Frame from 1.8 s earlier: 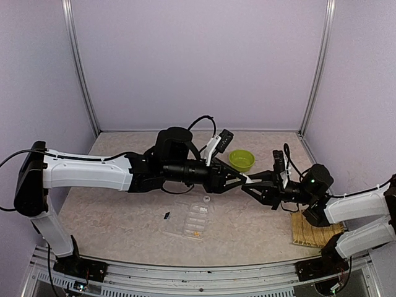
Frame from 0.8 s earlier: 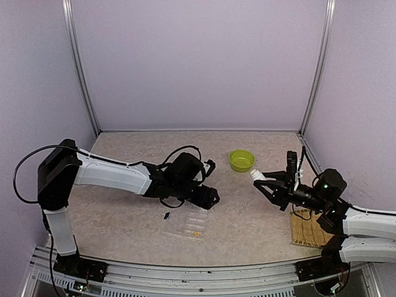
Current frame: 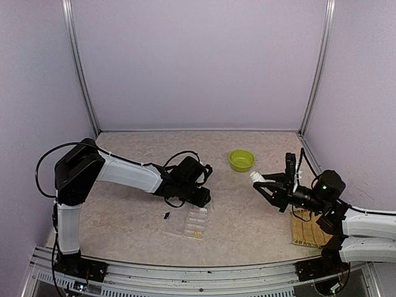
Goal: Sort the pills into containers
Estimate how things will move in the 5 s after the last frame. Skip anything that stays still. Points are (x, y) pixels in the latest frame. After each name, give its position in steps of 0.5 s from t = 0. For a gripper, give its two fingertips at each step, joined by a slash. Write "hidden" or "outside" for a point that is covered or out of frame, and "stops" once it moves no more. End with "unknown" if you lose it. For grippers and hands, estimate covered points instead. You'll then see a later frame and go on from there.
white pill bottle: (258, 179) (257, 179) (257, 180) (257, 180) (257, 181) (256, 181) (256, 181) (254, 184) (250, 189) (247, 189) (246, 185)
robot's left gripper: (200, 196)/(209, 200) (201, 197)/(210, 201) (204, 196)/(213, 200) (203, 197)/(212, 201) (205, 197)/(211, 200) (206, 198)/(211, 201) (213, 189)/(217, 191) (219, 185)/(223, 187) (225, 178)/(229, 180) (231, 175)/(234, 176) (233, 176)/(236, 177)
robot's right gripper: (255, 183)/(257, 178) (254, 184)/(256, 179) (254, 184)/(256, 179) (254, 185)/(256, 179) (254, 185)/(255, 180) (253, 185)/(255, 180) (253, 186)/(255, 181) (250, 190)/(252, 185) (247, 195)/(248, 189) (243, 192)/(244, 187) (240, 190)/(241, 184)

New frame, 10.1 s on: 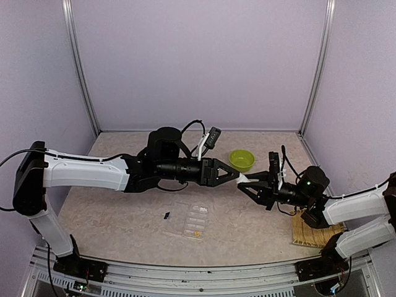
white pill bottle: (243, 181) (242, 181) (241, 181) (242, 182) (242, 184) (243, 185) (243, 185) (241, 185) (241, 177) (246, 175) (251, 174)
white bottle cap: (239, 177) (238, 178) (237, 178) (237, 178) (237, 181) (238, 182) (238, 183) (236, 181) (233, 172) (210, 188) (198, 196)
robot's left gripper: (233, 174)/(239, 175) (233, 175)/(237, 176) (233, 176)/(237, 177) (233, 175)/(237, 176) (233, 178)/(236, 178) (232, 180)/(235, 180) (233, 180)/(237, 180) (236, 177)/(240, 177) (240, 181)/(244, 181) (232, 168)/(237, 169) (195, 181)/(205, 182)
robot's right gripper: (238, 185)/(239, 180) (238, 187)/(239, 181) (238, 187)/(239, 182) (238, 187)/(239, 181) (238, 189)/(239, 183) (238, 191)/(240, 184) (238, 190)/(240, 184) (234, 192)/(236, 186) (235, 185)/(237, 178) (239, 180)/(242, 174) (247, 177)/(250, 171)

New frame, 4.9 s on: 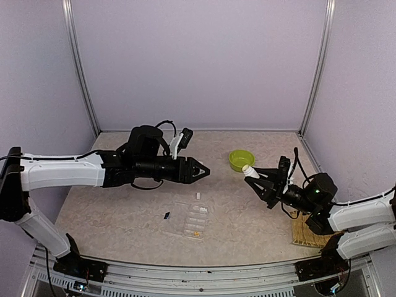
robot's left gripper: (199, 171)/(209, 172) (191, 194)/(200, 196) (196, 195)/(204, 197) (197, 195)/(202, 197) (197, 197)/(202, 198) (197, 197)/(200, 197) (197, 198)/(200, 199) (197, 198)/(201, 199) (198, 190)/(202, 191) (195, 195)/(197, 196) (190, 193)/(193, 194)

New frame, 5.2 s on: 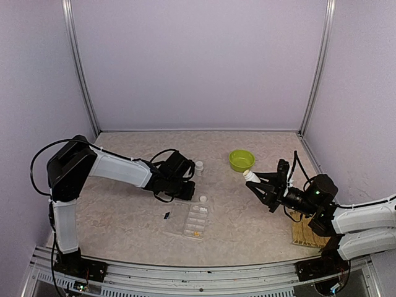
robot's left gripper: (189, 193)/(193, 194) (198, 194)/(201, 195) (196, 197)/(198, 197) (194, 196)/(198, 198) (205, 192)/(216, 197) (201, 197)/(211, 203) (203, 199)/(211, 204) (203, 200)/(210, 205) (204, 201)/(209, 204) (219, 185)/(224, 188) (225, 178)/(229, 180)
robot's right gripper: (247, 183)/(250, 176) (247, 183)/(250, 176) (247, 183)/(250, 177) (247, 184)/(249, 177) (245, 186)/(248, 180) (245, 187)/(248, 180) (245, 187)/(248, 180) (245, 187)/(248, 181) (245, 188)/(247, 181) (246, 187)/(248, 181) (242, 190)/(244, 183)

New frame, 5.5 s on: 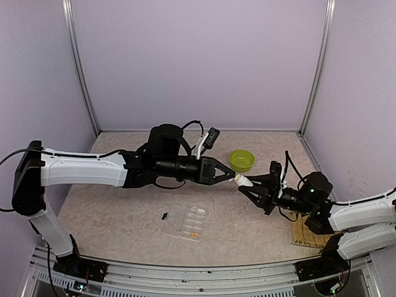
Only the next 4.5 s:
robot's left gripper: (230, 174)/(234, 175) (233, 173)/(236, 173) (234, 174)/(237, 175) (233, 175)/(236, 176) (234, 176)/(237, 177) (235, 175)/(238, 175) (236, 175)/(239, 175) (237, 178)/(240, 177) (237, 179)/(241, 177) (238, 176)/(241, 176)

